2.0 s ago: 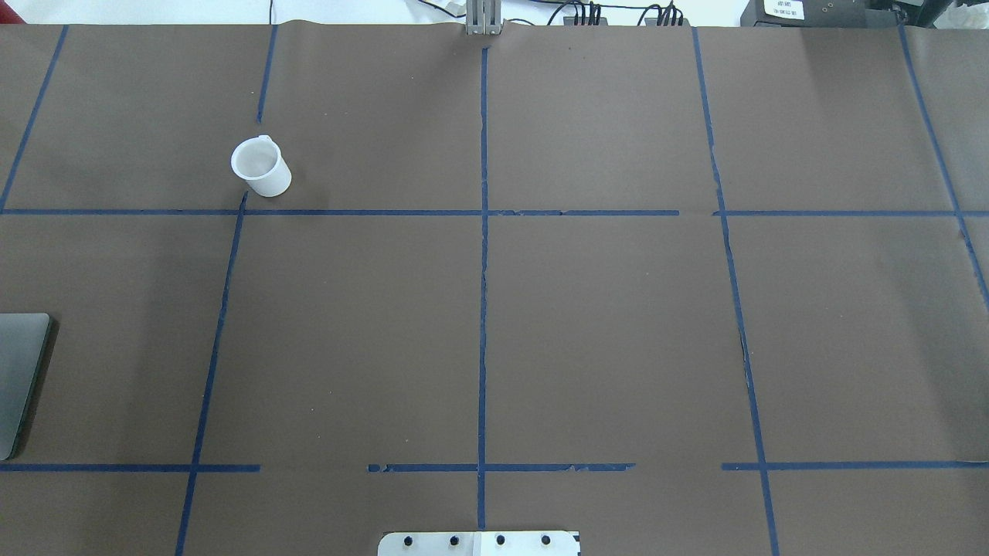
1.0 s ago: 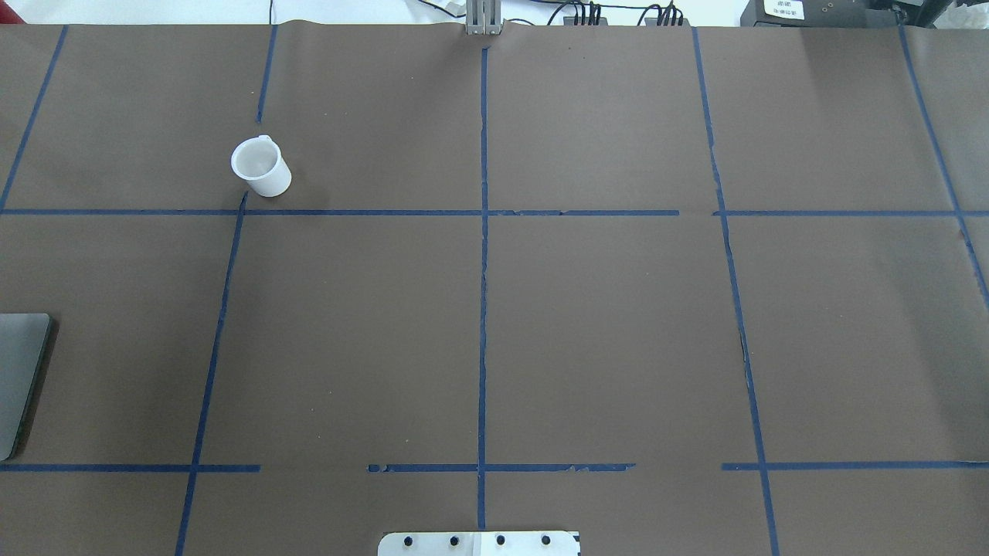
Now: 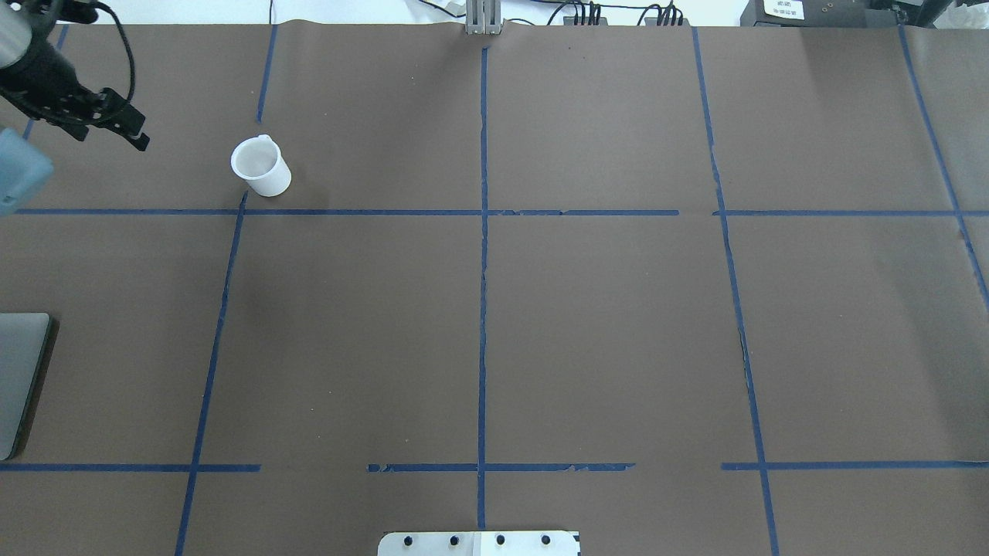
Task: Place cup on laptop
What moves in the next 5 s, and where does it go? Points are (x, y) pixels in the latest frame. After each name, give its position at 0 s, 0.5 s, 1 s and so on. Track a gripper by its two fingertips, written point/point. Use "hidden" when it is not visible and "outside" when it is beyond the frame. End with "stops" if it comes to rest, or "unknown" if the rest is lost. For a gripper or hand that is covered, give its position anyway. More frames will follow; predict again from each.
white cup: (261, 165) (261, 165) (261, 165) (261, 165) (243, 159) (215, 150) (169, 151) (40, 207) hidden hidden hidden
robot's left gripper: (105, 136)/(159, 143) (183, 102)/(237, 105) (230, 126)/(279, 127) (250, 150)/(292, 151) (269, 157)/(279, 157) (248, 133)/(256, 133) (165, 137)/(175, 137) (29, 211)/(40, 212) outside outside outside

